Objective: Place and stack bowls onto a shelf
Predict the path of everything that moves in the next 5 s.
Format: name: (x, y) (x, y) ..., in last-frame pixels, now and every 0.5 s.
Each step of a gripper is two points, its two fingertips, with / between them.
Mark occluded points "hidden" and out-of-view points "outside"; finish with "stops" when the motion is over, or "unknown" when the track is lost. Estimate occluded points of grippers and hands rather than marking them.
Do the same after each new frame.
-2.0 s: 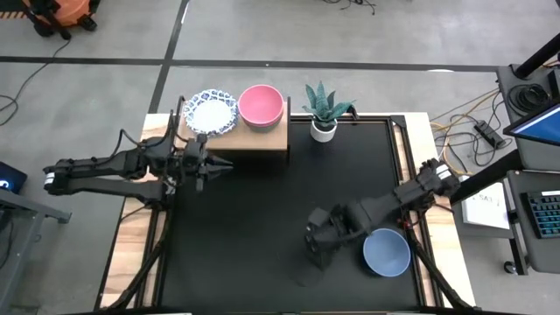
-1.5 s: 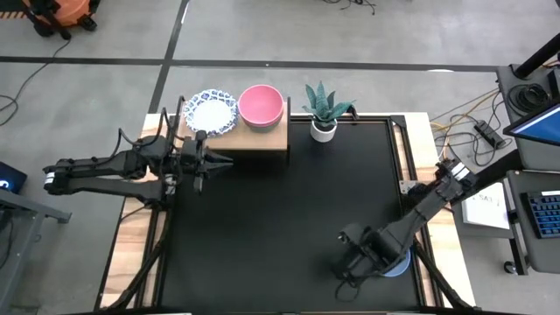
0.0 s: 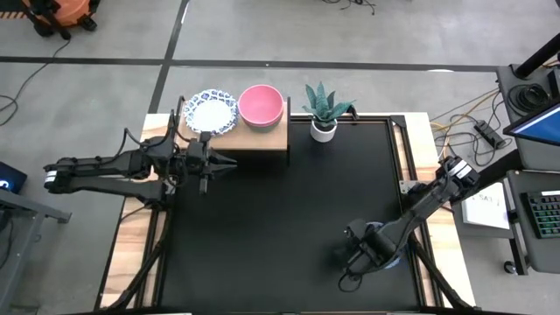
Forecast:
blue bowl: (382, 246) (332, 178) (292, 114) (272, 96) (263, 100) stops
left gripper: (237, 162)/(237, 166) (233, 159)/(233, 163) (230, 157)/(230, 161) (230, 156)/(230, 159) (230, 152)/(230, 156) (229, 152)/(229, 155) (228, 151)/(228, 154) (228, 148)/(228, 152) (231, 136)/(232, 140) (239, 110)/(240, 114) (247, 97)/(244, 102)
right gripper: (367, 248)/(361, 252) (334, 188)/(329, 194) (292, 130)/(289, 136) (273, 112)/(270, 116) (266, 108)/(265, 112) (259, 105)/(257, 109) (252, 103)/(250, 106) (247, 100)/(245, 104) (253, 100)/(252, 103) (266, 117)/(265, 120) (273, 134)/(273, 137)

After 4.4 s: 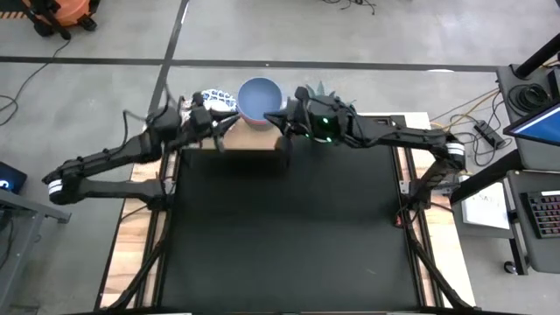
left gripper: (238, 113)/(240, 116) (245, 100)/(243, 105) (248, 96)/(244, 101) (246, 107)/(243, 112) (244, 126)/(242, 130) (240, 145)/(239, 148) (228, 166)/(228, 169) (217, 187)/(217, 189) (219, 189)/(219, 192) (222, 191)/(222, 194) (223, 192)/(223, 194)
right gripper: (264, 114)/(263, 116) (272, 131)/(271, 133) (275, 137)/(275, 140) (283, 144)/(283, 147) (296, 156)/(296, 159) (310, 167)/(310, 171) (327, 177)/(327, 180) (344, 187)/(344, 190) (358, 186)/(358, 189) (361, 189)/(361, 191) (357, 192)/(357, 194)

